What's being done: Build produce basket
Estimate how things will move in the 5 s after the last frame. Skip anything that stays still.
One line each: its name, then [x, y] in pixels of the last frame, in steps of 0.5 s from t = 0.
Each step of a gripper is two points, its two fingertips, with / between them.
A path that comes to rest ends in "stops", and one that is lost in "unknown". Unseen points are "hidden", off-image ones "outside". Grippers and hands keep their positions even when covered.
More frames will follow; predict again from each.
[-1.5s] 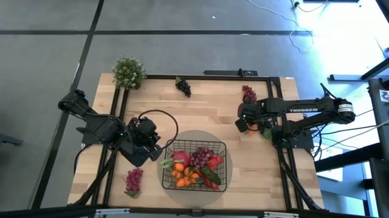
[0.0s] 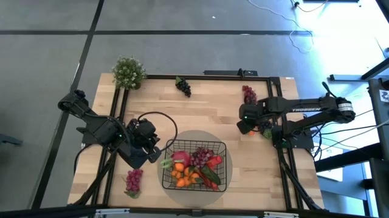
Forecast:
orange tangerine cluster: [250, 126] [250, 126] [250, 126] [248, 125] [245, 122] [224, 140] [204, 158] [188, 171] stops
robot's right gripper: [248, 124]/[252, 123] [247, 122]/[250, 120] [247, 121]/[250, 119] [247, 120]/[247, 120] [241, 118]/[241, 118] [227, 119]/[227, 119] [199, 148]/[199, 148] [188, 166]/[188, 166] [187, 170]/[187, 170] [187, 171]/[187, 171] [188, 174]/[188, 170]

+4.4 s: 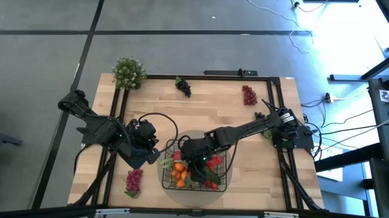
robot's left gripper: [157, 138]/[159, 141] [157, 138]/[159, 141] [152, 142]/[154, 145] [140, 153]/[143, 155] [136, 162]/[138, 164] [134, 168]/[137, 169] [133, 172]/[136, 173] [134, 171]/[137, 173] [133, 169]/[136, 170] [131, 166]/[134, 168] [130, 167]/[133, 168]
robot's right gripper: [187, 171]/[187, 171] [188, 174]/[188, 170] [186, 173]/[185, 168] [186, 158]/[185, 153] [192, 155]/[191, 149] [196, 155]/[194, 149] stops

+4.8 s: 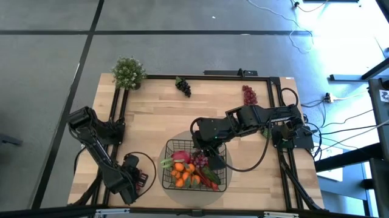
purple grape bunch: [134, 182] [134, 182] [134, 182] [134, 182] [133, 180] [134, 175] [150, 164] [170, 154] [176, 152] [180, 155] [182, 156]
robot's left gripper: [130, 167]/[133, 169] [130, 167]/[133, 168] [132, 166]/[135, 167] [132, 167]/[133, 167] [132, 166]/[132, 166] [140, 162]/[140, 162] [155, 155]/[155, 155] [176, 145]/[176, 145] [185, 141]/[185, 141] [187, 144]/[187, 144] [188, 145]/[188, 145]
robot's right gripper: [196, 155]/[194, 149] [196, 154]/[194, 149] [196, 154]/[194, 149] [196, 155]/[195, 149] [200, 154]/[198, 148] [212, 147]/[210, 141] [219, 145]/[217, 139] [220, 143]/[218, 137] [221, 142]/[219, 137] [226, 141]/[224, 135] [233, 148]/[230, 142]

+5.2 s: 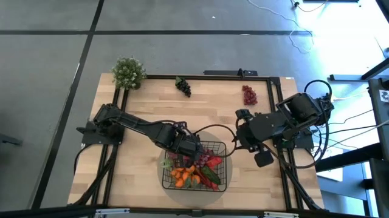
robot's left gripper: [189, 145]/[189, 145] [189, 144]/[189, 146] [188, 139]/[188, 143] [180, 126]/[182, 130] [167, 112]/[170, 115] [167, 107]/[170, 109] [167, 101]/[170, 104] stops
robot's right gripper: [235, 149]/[233, 143] [239, 148]/[236, 142] [239, 144]/[237, 138] [246, 129]/[246, 123] [255, 118]/[257, 115] [258, 109]/[262, 107] [247, 89]/[251, 89] [249, 88]/[253, 88] [249, 91]/[253, 90] [249, 91]/[250, 91] [245, 88]/[245, 88]

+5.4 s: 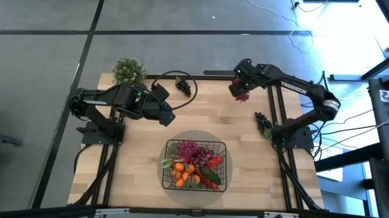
red grape bunch: [241, 90] [230, 115] [220, 140] [210, 159] [206, 170] [208, 175] stops
robot's left gripper: [164, 99]/[167, 102] [165, 101]/[167, 104] [165, 108]/[167, 111] [164, 116]/[166, 120] [164, 119]/[166, 122] [164, 119]/[166, 122] [164, 119]/[166, 122] [163, 120]/[165, 124] [163, 126]/[164, 130] stops
robot's right gripper: [242, 85]/[242, 85] [230, 98]/[230, 98] [221, 135]/[221, 135] [210, 151]/[210, 151] [210, 167]/[210, 167] [212, 174]/[212, 173] [212, 174]/[212, 172] [212, 174]/[212, 173] [210, 172]/[210, 171] stops

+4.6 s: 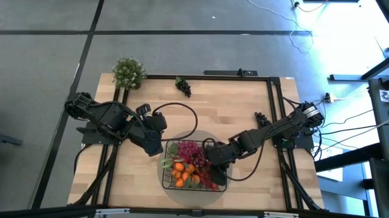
robot's left gripper: [163, 128]/[164, 132] [163, 128]/[164, 132] [163, 130]/[164, 134] [163, 130]/[164, 134] [163, 130]/[164, 133] [162, 127]/[163, 130] [162, 123]/[163, 127] [164, 114]/[166, 117] stops
robot's right gripper: [210, 171]/[210, 169] [209, 172]/[209, 171] [209, 173]/[209, 172] [210, 175]/[210, 172] [207, 167]/[207, 164] [216, 129]/[217, 127] [244, 123]/[245, 122] [258, 118]/[261, 117] [259, 117]/[264, 115] [260, 117]/[264, 115] [263, 121]/[266, 120]

